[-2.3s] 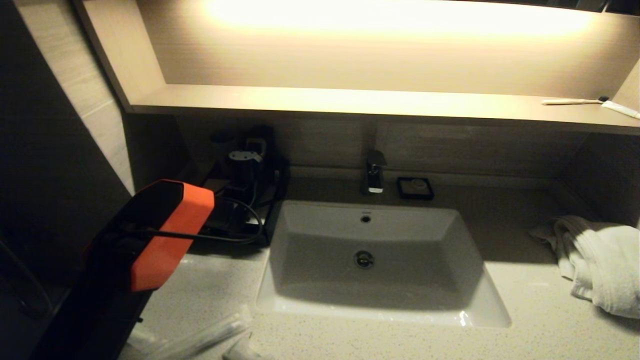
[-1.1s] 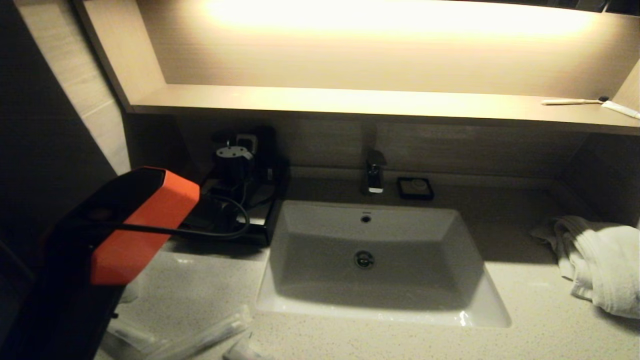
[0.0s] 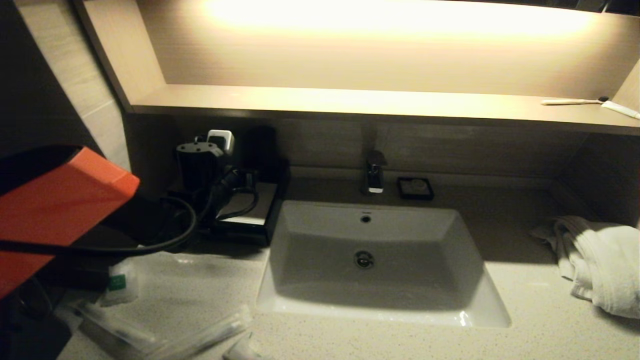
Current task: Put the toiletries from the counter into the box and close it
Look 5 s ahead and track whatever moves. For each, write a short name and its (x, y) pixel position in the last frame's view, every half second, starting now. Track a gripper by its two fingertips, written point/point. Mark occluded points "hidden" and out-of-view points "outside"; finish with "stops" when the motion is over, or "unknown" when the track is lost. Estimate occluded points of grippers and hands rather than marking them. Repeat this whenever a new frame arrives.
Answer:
robot's left gripper: (224, 164)/(258, 166) (224, 177)/(225, 178) (196, 208)/(198, 208) (159, 249)/(160, 249) (128, 259)/(130, 259) (143, 252)/(145, 252) (183, 244)/(184, 244) (206, 243)/(207, 243) (214, 241)/(215, 241) (217, 239)/(218, 239) (218, 237)/(219, 237)

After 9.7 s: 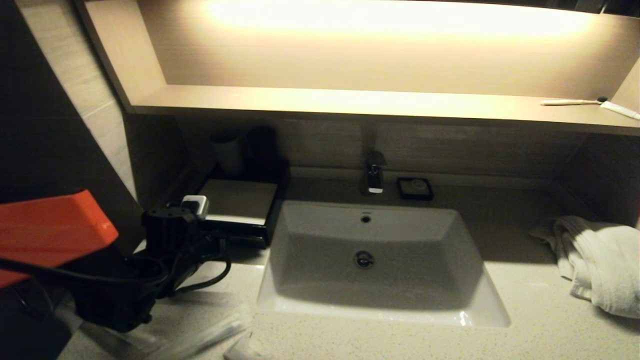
black box drawer: (225, 224) (223, 229) (220, 236) (218, 241) (216, 246) (213, 249) (211, 253) stops
robot's left gripper: (219, 234)/(220, 234) (216, 242)/(217, 242) (213, 248)/(214, 248) (211, 257)/(212, 257) (208, 259)/(209, 259) (205, 264)/(206, 264) (200, 269)/(201, 269) (195, 274)/(196, 274) (196, 281)/(197, 281) (193, 274)/(194, 274) (181, 254)/(182, 254)

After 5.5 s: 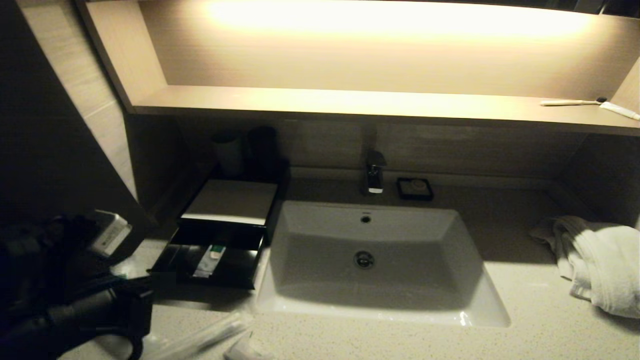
robot's left gripper: (172, 276)/(173, 276) (171, 333)/(172, 334) outside (192, 359)/outside (214, 331)/(215, 333) (240, 339)/(241, 341) (242, 353)/(243, 355) (244, 337)/(250, 358) (246, 321)/outside (244, 319)/outside (242, 322)/outside

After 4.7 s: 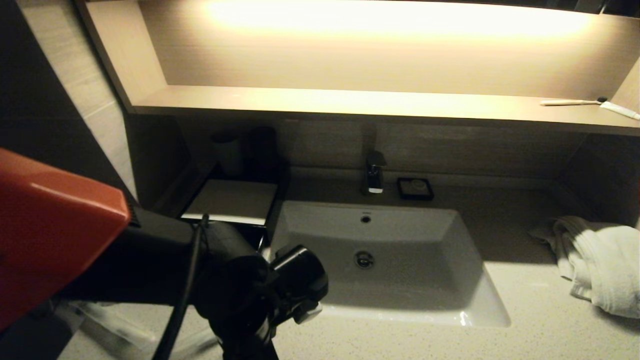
small white toiletry packet: hidden hidden hidden hidden hidden (240, 272) (235, 262) (232, 252) (234, 249) stops
robot's left gripper: (243, 320)/outside (242, 323)/outside (245, 334)/outside (252, 352)/(252, 353) (250, 331)/(251, 333) (260, 272)/(261, 273) (248, 240)/(250, 241) (242, 238)/(243, 238) (243, 235)/(244, 236) (242, 239)/(243, 240) (230, 236)/(254, 245)

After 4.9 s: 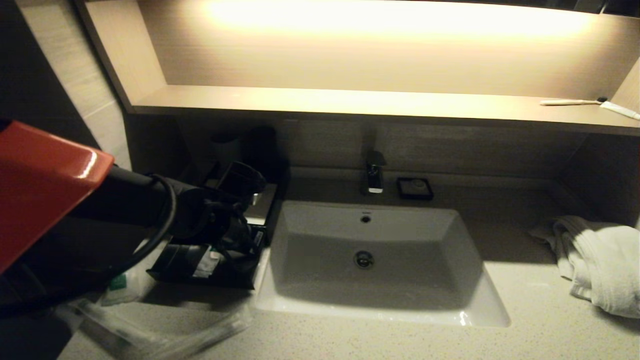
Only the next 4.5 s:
robot's left gripper: (233, 237)/(251, 244) (222, 229)/(257, 241) (212, 227)/(242, 236) (215, 246)/(216, 247) (176, 262)/(177, 262) (143, 311)/(144, 312) (142, 344)/(143, 345) (129, 347)/(130, 348) (134, 352)/(135, 354) outside

